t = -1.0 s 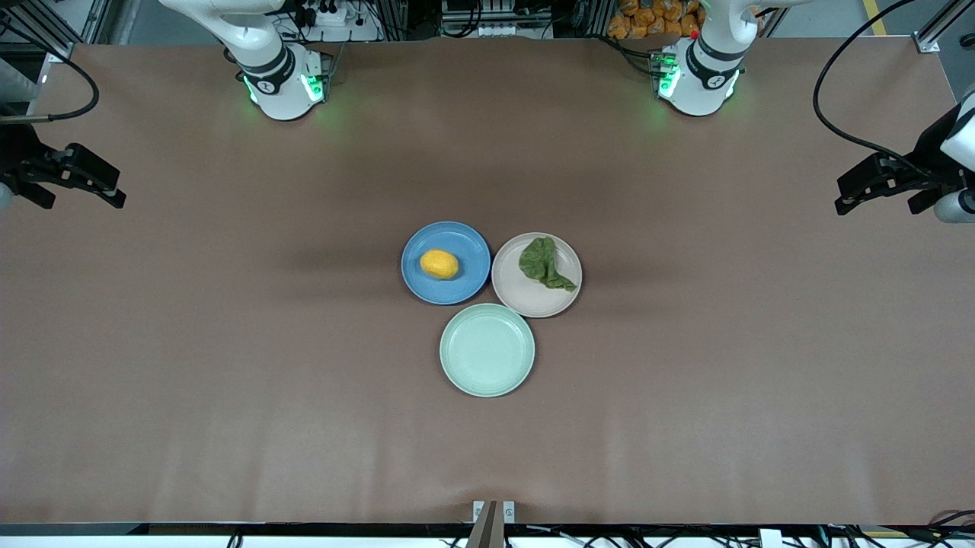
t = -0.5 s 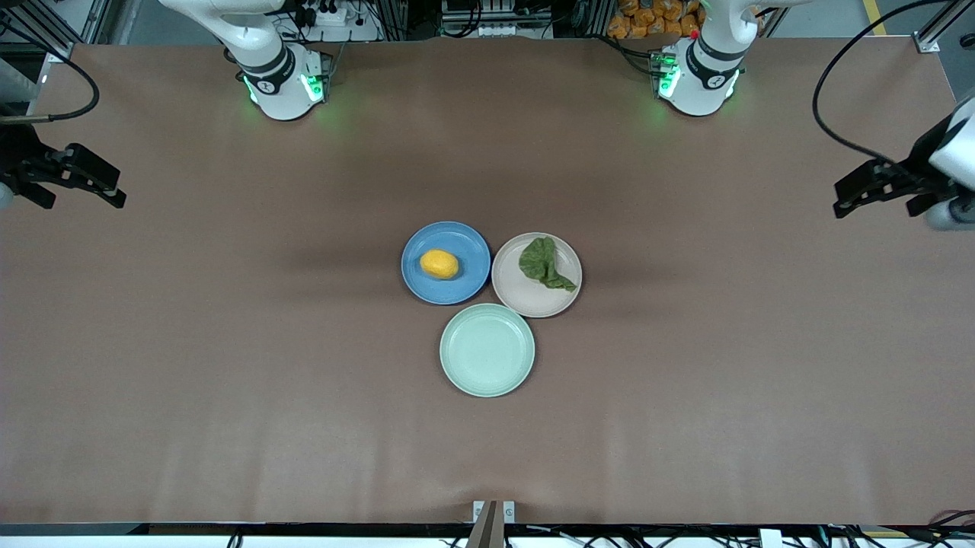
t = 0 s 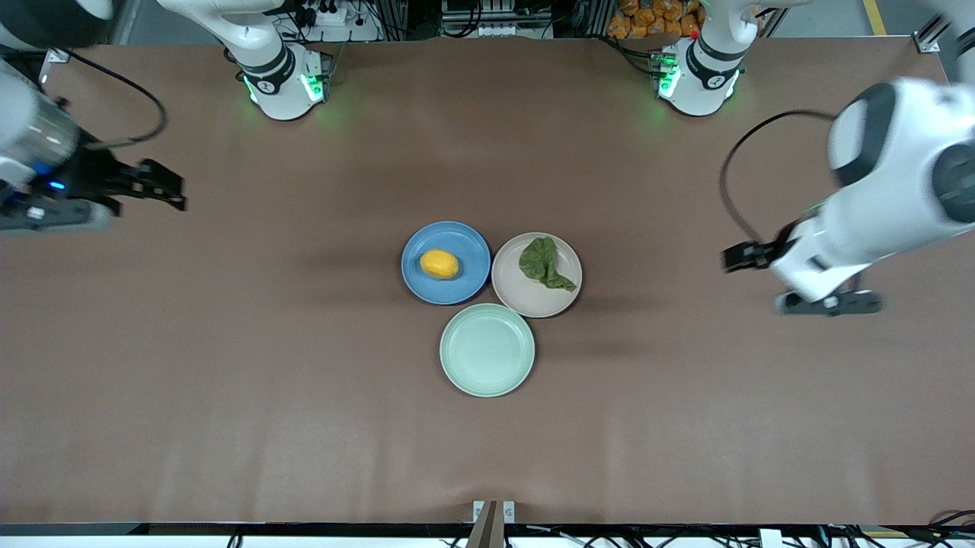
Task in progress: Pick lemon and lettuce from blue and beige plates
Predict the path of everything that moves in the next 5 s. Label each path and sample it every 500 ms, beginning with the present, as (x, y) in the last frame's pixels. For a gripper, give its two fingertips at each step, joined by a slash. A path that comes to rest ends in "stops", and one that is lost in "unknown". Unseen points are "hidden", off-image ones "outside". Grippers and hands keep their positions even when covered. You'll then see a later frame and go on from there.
yellow lemon: (439, 265) (439, 265) (439, 265) (439, 265) (439, 265) (439, 265) (439, 265) (439, 265) (439, 265) (441, 265) (409, 272)
green lettuce leaf: (544, 263) (544, 263) (544, 263) (544, 263) hidden hidden (619, 283) (690, 303) (708, 326) stops
robot's left gripper: (729, 268)/(782, 267) (609, 280)/(653, 270) (545, 275)/(584, 263) (532, 269)/(568, 256) (527, 269)/(558, 257) (537, 266)/(544, 263) (596, 281)/(598, 280) (704, 306)/(705, 305) (716, 314)/(733, 312) (730, 324)/(779, 318) (784, 283)/(844, 272)
robot's right gripper: (124, 211)/(183, 205) (214, 252)/(265, 246) (304, 267)/(351, 266) (368, 256)/(411, 262) (391, 256)/(430, 267) (413, 252)/(450, 265) (415, 255)/(452, 269) (417, 260)/(453, 273) (423, 260)/(454, 272) (426, 260)/(458, 271) (392, 264)/(425, 277)

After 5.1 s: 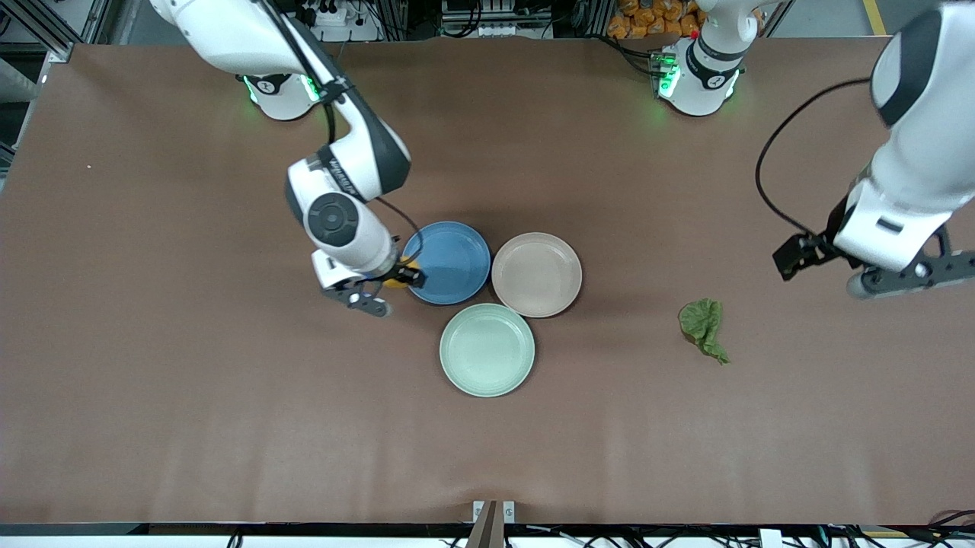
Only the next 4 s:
yellow lemon: (401, 274) (321, 304) (246, 330) (241, 340) (235, 350) stops
robot's left gripper: (786, 274)/(847, 262) (802, 228)/(867, 215) (807, 193)/(876, 186) (822, 180)/(893, 183) (819, 176)/(887, 179) (816, 176)/(884, 180) (811, 180)/(879, 184) (815, 182)/(884, 186) (821, 184)/(891, 186)
robot's right gripper: (377, 270)/(411, 283) (301, 303)/(338, 311) (224, 335)/(261, 336) (213, 348)/(250, 345) (185, 347)/(227, 342) (166, 326)/(212, 319) (144, 287)/(194, 279) (91, 248)/(148, 242) (29, 207)/(95, 203)

